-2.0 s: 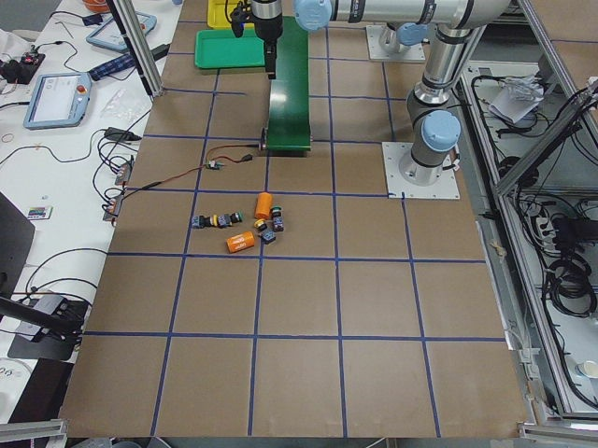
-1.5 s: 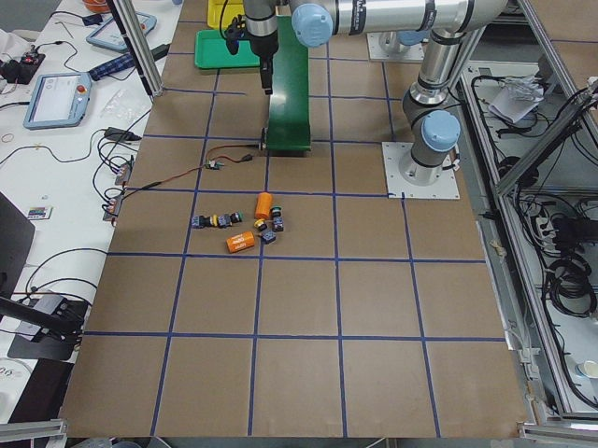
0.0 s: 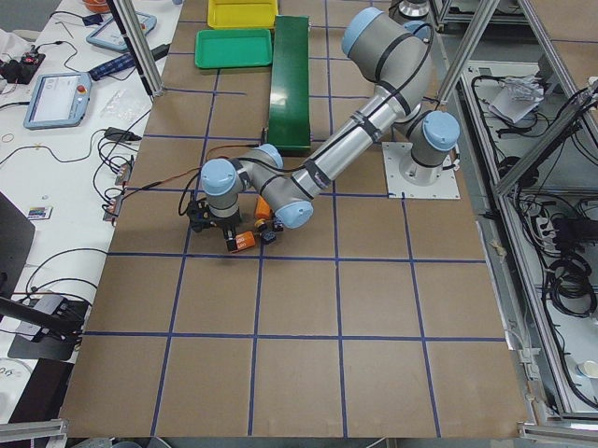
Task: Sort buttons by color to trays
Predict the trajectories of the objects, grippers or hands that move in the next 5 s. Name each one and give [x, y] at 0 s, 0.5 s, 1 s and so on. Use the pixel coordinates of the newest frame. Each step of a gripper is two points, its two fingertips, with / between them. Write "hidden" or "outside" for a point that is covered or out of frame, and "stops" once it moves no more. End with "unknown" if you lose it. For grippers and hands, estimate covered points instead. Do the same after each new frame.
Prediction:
orange cylinder with white print: [240, 242] [240, 242] [241, 240] [244, 230] [250, 196] [256, 163] [266, 140] [280, 126] [287, 120] [290, 118] hidden
robot's left gripper: [233, 248]/[229, 223] [238, 251]/[233, 229] [240, 250]/[237, 233] [241, 245]/[239, 232] [239, 221]/[235, 209] [259, 172]/[250, 164] [275, 131]/[264, 127] [289, 124]/[278, 121] [298, 123]/[281, 120] [290, 134]/[271, 125] [276, 178]/[266, 160]

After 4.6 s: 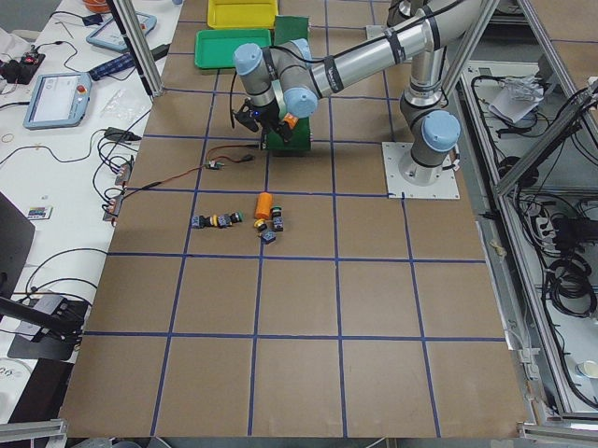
orange cylinder with white print: [291, 118] hidden hidden hidden [292, 102] [292, 99] [292, 96] [292, 93] [292, 90] [292, 87] [292, 83]
plain orange cylinder: [263, 205] [263, 205] [263, 205] [263, 205] [263, 205] [263, 206] [263, 207] [262, 206] [259, 202] [264, 178] [272, 150]
robot's left gripper: [287, 147]/[270, 135] [271, 186]/[261, 168] [265, 205]/[251, 189] [274, 216]/[254, 203] [270, 206]/[245, 199] [275, 197]/[251, 193] [280, 203]/[255, 199] [274, 208]/[256, 205] [267, 202]/[254, 200] [269, 184]/[256, 182] [278, 140]/[265, 138]

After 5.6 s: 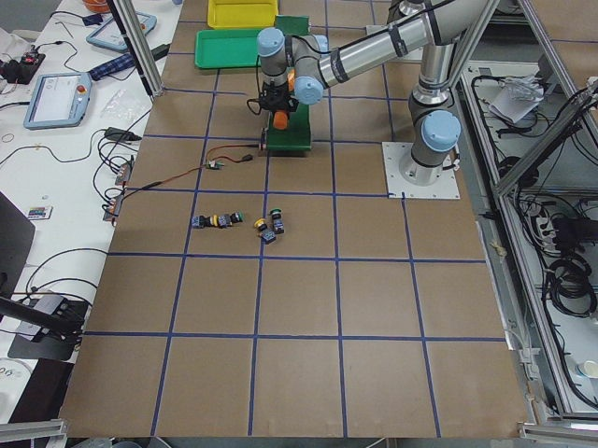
orange cylinder with white print: [292, 79] hidden hidden hidden [292, 66] [292, 63] [292, 60] [292, 57] [292, 54] [292, 51] [292, 48]
plain orange cylinder: [281, 118] [284, 115] [286, 113] [289, 110] [289, 107] [289, 103] [289, 100] [289, 96] [290, 92] [290, 89] [290, 85]
green push button: [230, 219] [230, 219] [230, 219] [230, 219] [230, 219] [230, 219] [230, 219] [230, 219] [231, 218] [236, 204] [241, 185]
robot's left gripper: [288, 118]/[276, 117] [290, 119]/[275, 118] [290, 115]/[267, 112] [280, 140]/[257, 132] [273, 172]/[252, 159] [255, 202]/[240, 184] [234, 225]/[228, 203] [230, 232]/[225, 210] [230, 228]/[227, 213] [235, 218]/[232, 208] [249, 193]/[242, 186]

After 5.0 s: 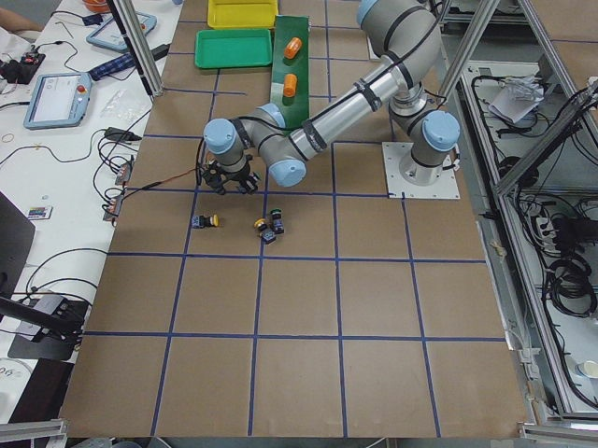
orange cylinder with white print: [292, 48] [292, 45] [292, 42] [293, 39] [293, 37] [293, 34] [293, 31] [293, 28] [294, 26] [294, 24] [294, 21]
plain orange cylinder: [290, 85] hidden hidden hidden hidden [290, 69] [290, 66] [290, 63] [290, 60] [291, 57] [291, 54]
green push button: [242, 184] [257, 163] [273, 142] [284, 127] hidden hidden hidden [286, 113] [286, 110] [286, 106] [287, 103]
robot's left gripper: [251, 191]/[244, 184] [268, 165]/[258, 161] [281, 141]/[271, 139] [291, 131]/[281, 130] [294, 130]/[272, 128] [293, 156]/[271, 148] [261, 199]/[243, 182] [223, 226]/[216, 203] [211, 229]/[209, 206] [205, 232]/[204, 209] [207, 227]/[206, 216]

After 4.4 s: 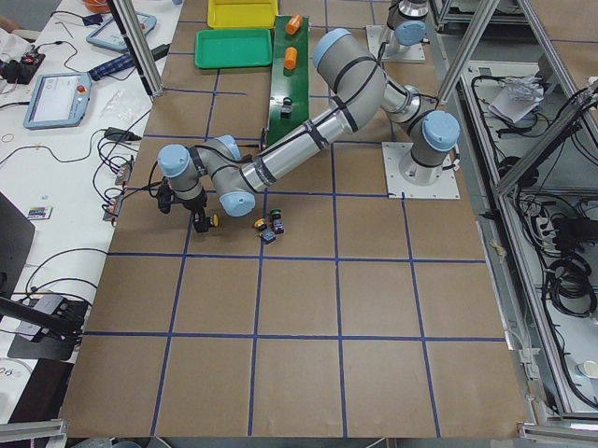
orange cylinder with white print: [294, 24] [294, 22] [294, 19] [294, 16] [294, 13] [298, 12] [303, 12] [308, 12] stops
plain orange cylinder: [291, 58] [291, 55] [291, 52] [291, 49] [291, 46] [291, 43] [291, 40] [291, 38] [291, 35] [291, 32] [291, 29]
yellow push button: [205, 221] [205, 221] [214, 206] [228, 183] [242, 160] [256, 146] [271, 137] [286, 128] [289, 125] [289, 122] [290, 118]
robot's left gripper: [206, 230]/[204, 208] [207, 230]/[206, 214] [207, 220]/[206, 210] [222, 189]/[215, 181] [250, 161]/[242, 156] [268, 135]/[258, 133] [286, 125]/[276, 124] [295, 129]/[284, 129] [295, 130]/[272, 127] [282, 157]/[259, 148] [282, 189]/[260, 178]
robot's right gripper: outside outside outside outside outside outside [288, 4]/outside [296, 11]/outside [303, 23]/[296, 12] [306, 34]/[293, 24] [305, 36]/[291, 28]

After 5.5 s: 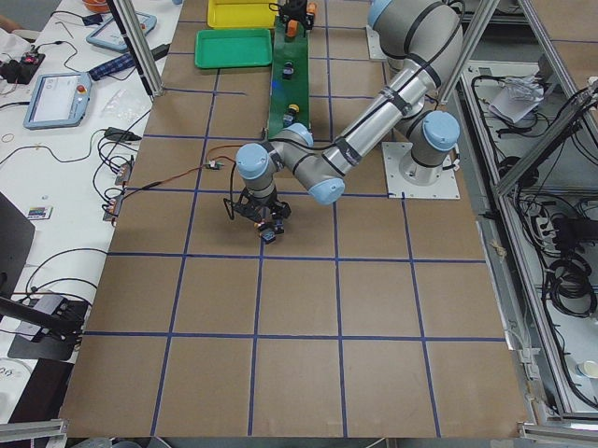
orange cylinder with white print: [310, 12] [310, 12] [310, 12] [310, 12] [310, 12] [310, 12] [312, 12] [317, 12] [322, 11] stops
plain orange cylinder: [292, 27] hidden hidden hidden hidden hidden hidden hidden [290, 7] stops
green push button: [288, 70] [288, 67] [288, 64] [288, 60] [288, 57] [288, 54] [285, 49] [271, 40] [257, 32] hidden hidden
yellow push button: [291, 115] [291, 111] [291, 107] [291, 103] [291, 99] [291, 95] [291, 92] hidden hidden hidden hidden
green push button: [277, 220] [277, 220] [277, 220] [279, 220] [279, 220] [279, 220] [279, 209] [279, 171] [279, 133] [281, 116] [283, 117]
robot's left gripper: [282, 218]/[260, 206] [283, 223]/[261, 213] [288, 228]/[266, 219] [291, 224]/[269, 215] [297, 223]/[275, 214] [298, 226]/[280, 219] [285, 217]/[277, 213] [283, 174]/[274, 173] [283, 127]/[275, 127] [285, 113]/[277, 114] [288, 106]/[270, 107]
robot's right gripper: [304, 38]/[287, 34] [306, 40]/[286, 38] [305, 45]/[285, 43] [304, 45]/[285, 44] [300, 51]/[281, 49] [299, 56]/[280, 53] [295, 56]/[283, 54] [280, 42]/[271, 40] [259, 31]/[249, 28] [259, 38]/[244, 35] [271, 22]/[251, 19]

